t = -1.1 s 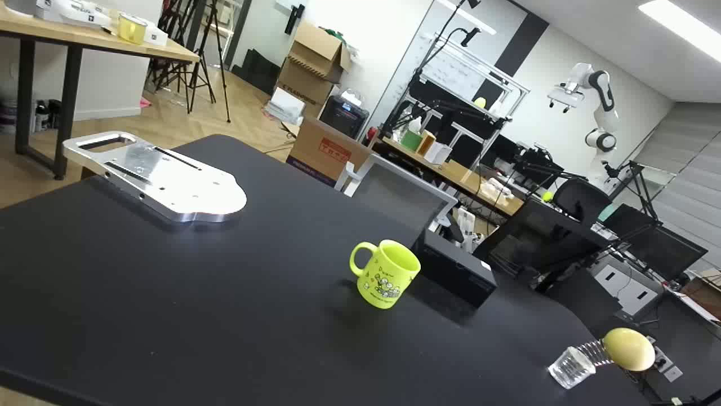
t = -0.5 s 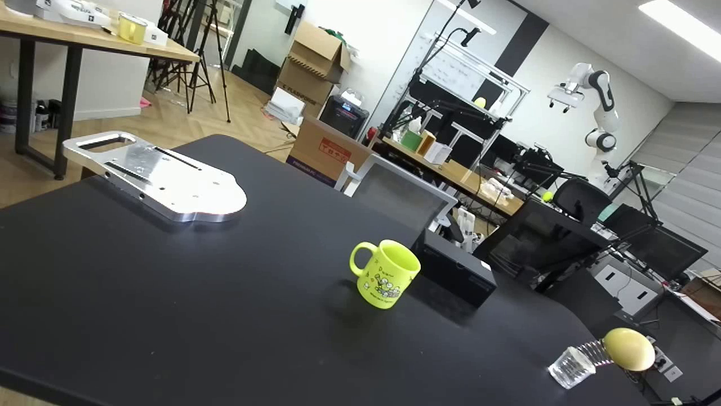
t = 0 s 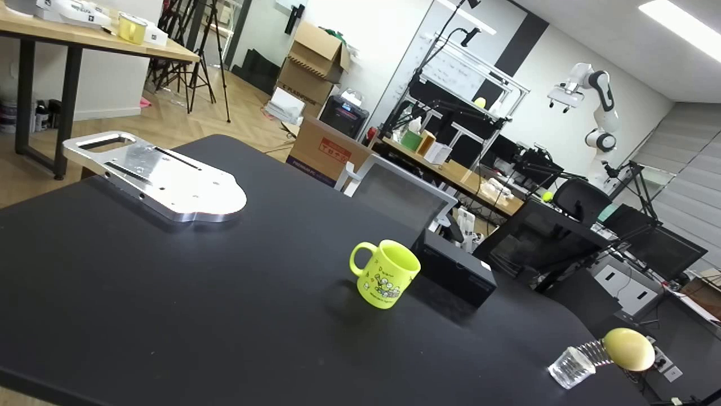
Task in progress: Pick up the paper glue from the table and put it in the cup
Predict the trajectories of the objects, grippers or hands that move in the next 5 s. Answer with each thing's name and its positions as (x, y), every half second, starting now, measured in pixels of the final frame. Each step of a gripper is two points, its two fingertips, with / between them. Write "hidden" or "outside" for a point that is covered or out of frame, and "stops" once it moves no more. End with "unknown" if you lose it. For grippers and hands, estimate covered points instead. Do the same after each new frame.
green and yellow glue stick: hidden hidden hidden hidden hidden hidden (586, 347) (539, 274) (487, 232) (455, 241) (422, 250)
black robot gripper: outside (691, 375)/(716, 404) (646, 390)/(667, 405) (623, 399)/(643, 405) (602, 405)/(619, 405) (592, 394)/(605, 397) (584, 330)/(596, 345) (539, 260)/(550, 272) (490, 218)/(500, 230) (456, 227)/(468, 237) (422, 236)/(436, 245)

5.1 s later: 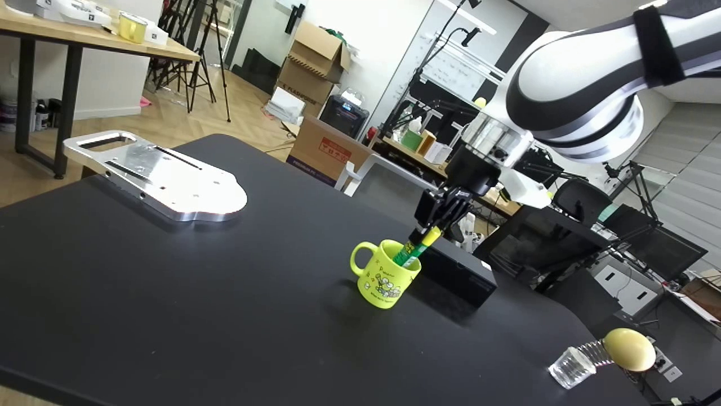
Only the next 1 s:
green and yellow glue stick: (413, 253) (406, 265) (391, 266)
black robot gripper: (413, 238)/(427, 247) (410, 245)/(429, 255) (424, 227)/(453, 239)

